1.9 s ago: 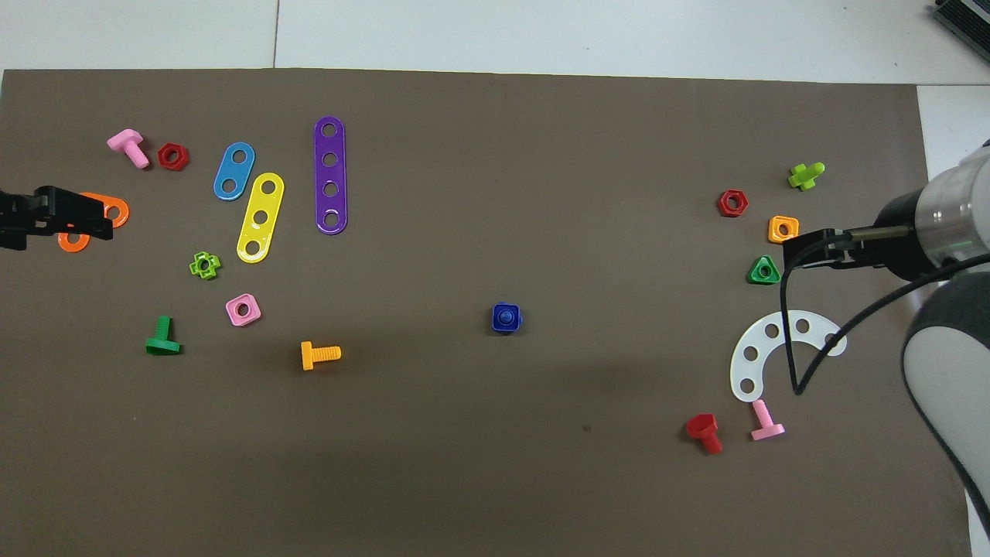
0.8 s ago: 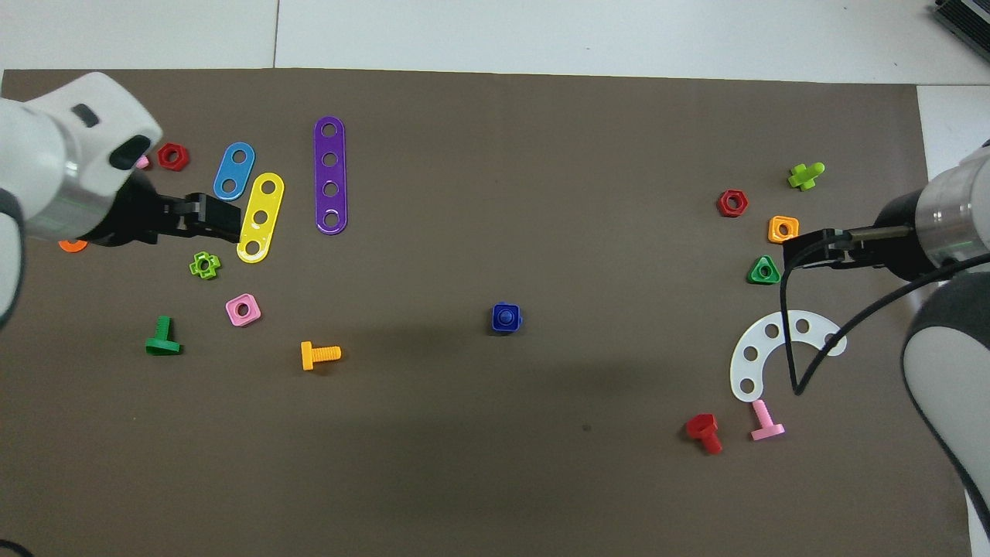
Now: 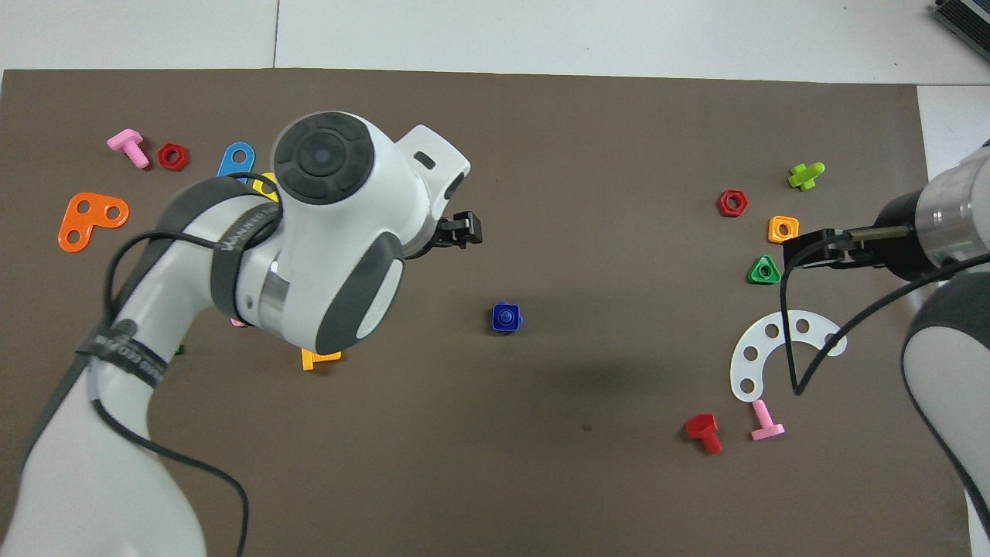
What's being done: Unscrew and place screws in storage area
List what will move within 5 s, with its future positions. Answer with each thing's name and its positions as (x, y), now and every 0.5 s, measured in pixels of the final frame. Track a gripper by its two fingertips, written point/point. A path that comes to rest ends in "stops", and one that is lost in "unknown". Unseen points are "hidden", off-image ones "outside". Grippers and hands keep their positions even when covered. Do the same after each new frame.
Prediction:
blue square nut: (506, 317) (506, 317) hidden hidden hidden (305, 232) (303, 254) (303, 269) stops
robot's left gripper: (493, 249)/(434, 255) (533, 297)/(485, 297) (529, 311)/(490, 310) (519, 315)/(493, 314) (508, 291)/(479, 291) (356, 224)/(327, 227) (314, 255)/(288, 256) (318, 256)/(271, 257) (204, 235)/(145, 239) (113, 264)/(45, 267) (106, 256)/(24, 258)
robot's right gripper: (874, 257)/(791, 260) (888, 257)/(805, 257) (888, 257)/(805, 258) (885, 257)/(803, 258) (859, 262)/(777, 261) (736, 278)/(667, 279) (601, 290)/(544, 288) (544, 303)/(493, 301) (526, 310)/(486, 309) (523, 309)/(487, 309) (517, 301)/(506, 301)

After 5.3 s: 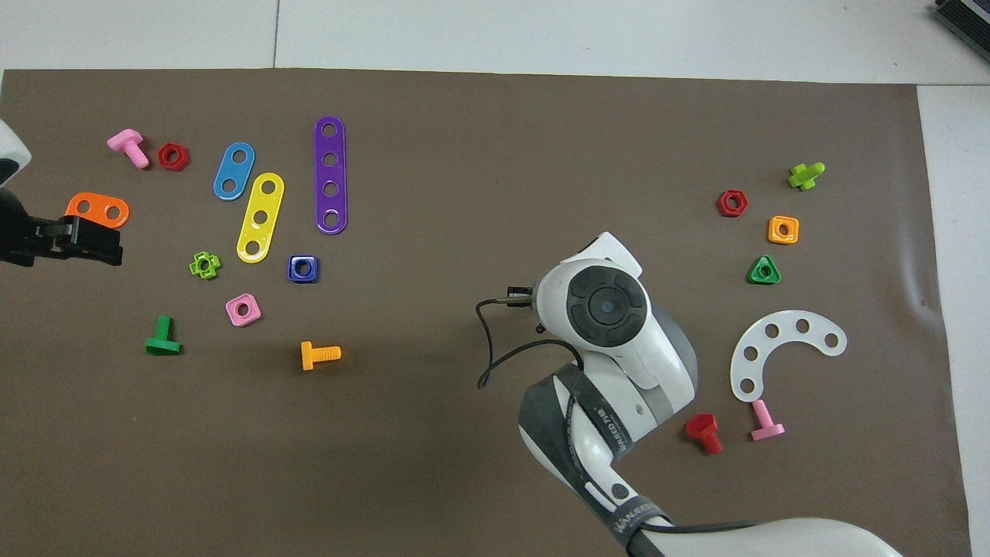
blue triangular-head screw: hidden (648, 294) (677, 285) (703, 281) stops
robot's left gripper: (112, 255)/(28, 257) (110, 254)/(26, 257) (93, 229)/(7, 234) (76, 225)/outside stops
robot's right gripper: (562, 296)/(550, 296) (641, 302)/(630, 301) (689, 284)/(678, 283) (722, 281)/(711, 280) (739, 276)/(704, 276) (798, 257)/(734, 256) (848, 231)/(769, 231) (901, 224)/(811, 222) (889, 248)/(801, 246) stops

